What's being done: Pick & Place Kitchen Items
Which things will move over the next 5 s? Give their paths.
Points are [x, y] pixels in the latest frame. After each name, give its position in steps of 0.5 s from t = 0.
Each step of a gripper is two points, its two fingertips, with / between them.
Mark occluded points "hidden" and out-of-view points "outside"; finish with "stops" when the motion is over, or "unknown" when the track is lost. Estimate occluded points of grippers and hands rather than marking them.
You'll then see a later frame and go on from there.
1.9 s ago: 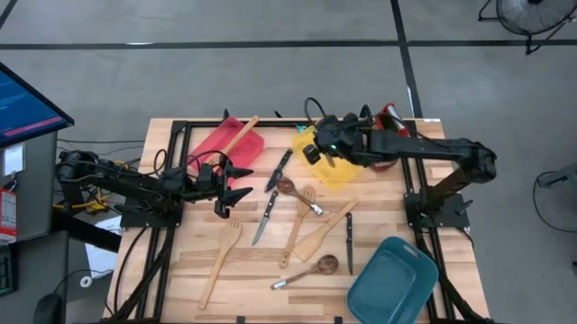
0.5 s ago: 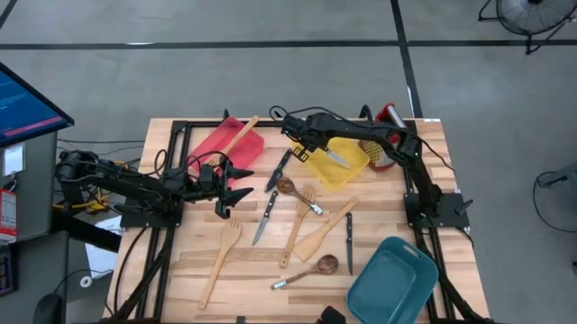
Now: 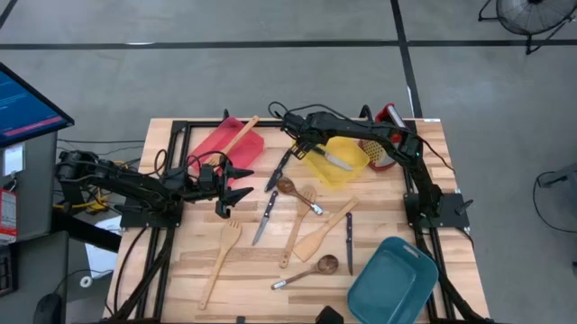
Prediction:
dark wooden ladle: [297, 193] [297, 193] [297, 193] [297, 193] [297, 193] [297, 193] [297, 193] [297, 193] [296, 194] [294, 200] [292, 181]
robot's left gripper: [253, 173]/[253, 188] [259, 192]/[259, 205] [252, 215]/[252, 228] [241, 214]/[245, 226] [241, 216]/[244, 227] [236, 204]/[235, 217] [232, 196]/[231, 209] [236, 195]/[236, 208] [239, 198]/[241, 212] stops
robot's right gripper: [306, 140]/[314, 132] [303, 143]/[312, 134] [317, 160]/[327, 148] [326, 196]/[338, 187] [324, 215]/[326, 203] [327, 205]/[329, 194] [319, 218]/[321, 203] [312, 212]/[316, 199] [300, 205]/[304, 193] [301, 202]/[302, 200] [297, 187]/[297, 185]

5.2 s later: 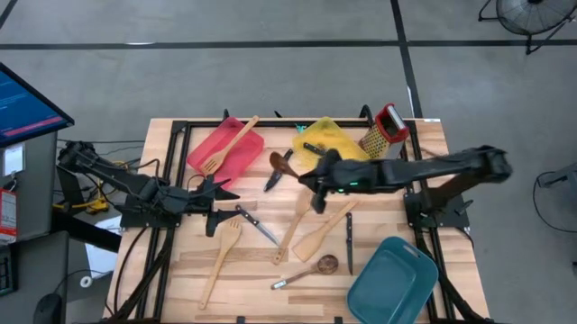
dark wooden ladle: [291, 174] [329, 199] [346, 237] [340, 242] [362, 267] [372, 279] [376, 282] [379, 286] [379, 284] stops
robot's left gripper: [240, 198]/[241, 212] [240, 195]/[241, 208] [240, 194]/[242, 207] [240, 193]/[242, 206] [240, 191]/[242, 204] [239, 190]/[242, 203] [239, 185]/[243, 197] stops
robot's right gripper: [300, 179]/[301, 177] [336, 209]/[335, 205] [347, 235]/[346, 232] [347, 247]/[346, 245] [381, 270]/[381, 268] [404, 288]/[404, 285] [397, 282]/[397, 279] [394, 283]/[393, 280] [393, 284]/[390, 279] [385, 281]/[383, 270] [358, 256]/[357, 241]

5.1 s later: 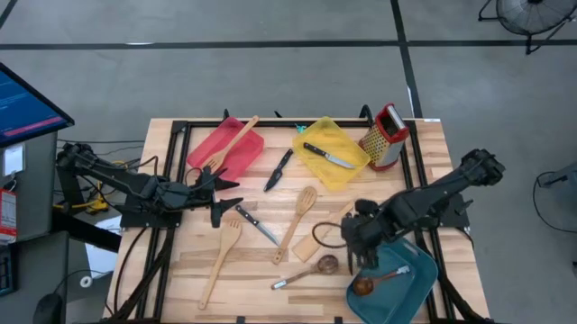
steak knife with riveted handle: [257, 225] [257, 225] [257, 225] [257, 225] [252, 220] [247, 216] stops
slim dark knife: [350, 243] [350, 243] [350, 243] [350, 242] [346, 232] [327, 216] [315, 206] [320, 221] [330, 247] [322, 157] [335, 130]
flat wooden spatula: [321, 233] [321, 233] [321, 233] [321, 233] [311, 227] [306, 225] stops
robot's right gripper: [352, 244]/[352, 230] [347, 223]/[357, 213] [345, 227]/[356, 219] [347, 230]/[354, 227] [339, 222]/[342, 221] [324, 206]/[327, 204] [306, 192]/[307, 189] [326, 229]/[323, 223] [341, 240]/[337, 234] [323, 151]/[325, 148] [335, 124]/[339, 123]

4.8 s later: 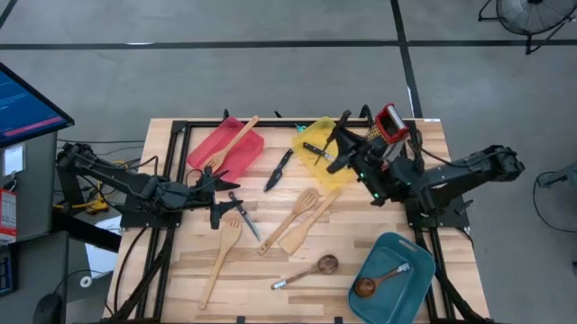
slim dark knife: [333, 135] [338, 121] [334, 114] [328, 142] [333, 148] [334, 148] [333, 148] [332, 148] [330, 150] [327, 155] [326, 159]
robot's right gripper: [334, 128]/[338, 126] [338, 115]/[342, 114] [328, 105]/[332, 104] [317, 128]/[320, 126] [320, 138]/[322, 136] [321, 139]/[323, 136] [322, 136]/[324, 134] [320, 137]/[323, 135] [318, 141]/[320, 138] [317, 146]/[320, 143] [315, 148]/[318, 145]

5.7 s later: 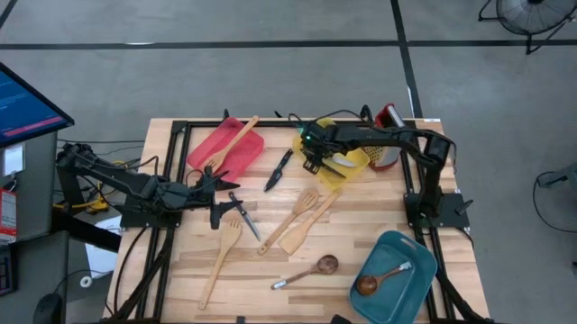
robot's left gripper: [240, 187]/[243, 200] [242, 189]/[245, 203] [241, 216]/[243, 229] [221, 244]/[223, 255] [201, 259]/[207, 267] [215, 268]/[220, 274] [234, 268]/[235, 274] [242, 260]/[243, 265] [221, 247]/[228, 256] [219, 245]/[227, 253] [216, 248]/[226, 258]
robot's right gripper: [311, 156]/[317, 147] [317, 151]/[325, 141] [311, 186]/[318, 174] [307, 201]/[313, 189] [303, 202]/[310, 191] [304, 207]/[310, 195] stops

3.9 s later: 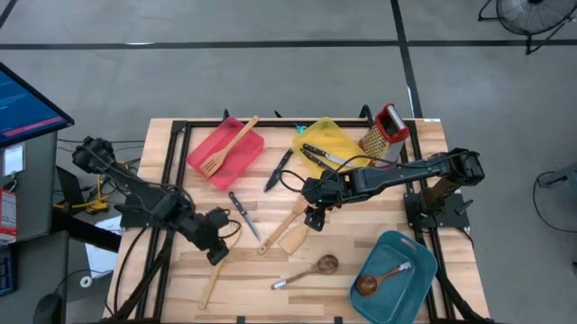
light wooden fork: [221, 257] [221, 257] [221, 257] [221, 257] [219, 256] [217, 255] [218, 250] [220, 240] [217, 219] [192, 218] [177, 218]
robot's left gripper: [221, 246]/[227, 254] [219, 246]/[226, 254] [216, 249]/[225, 258] [214, 245]/[226, 257] [213, 248]/[224, 259] [212, 248]/[219, 255] [215, 249]/[218, 251] [222, 240]/[224, 242] [223, 214]/[223, 216] [198, 225]/[194, 228] [181, 229]/[176, 232]
robot's right gripper: [305, 211]/[310, 198] [305, 211]/[310, 198] [305, 211]/[310, 198] [305, 211]/[310, 198] [305, 211]/[310, 198] [304, 211]/[310, 198] [304, 210]/[310, 198] [302, 210]/[307, 198] [299, 210]/[305, 197] [293, 206]/[298, 194] [292, 206]/[297, 193]

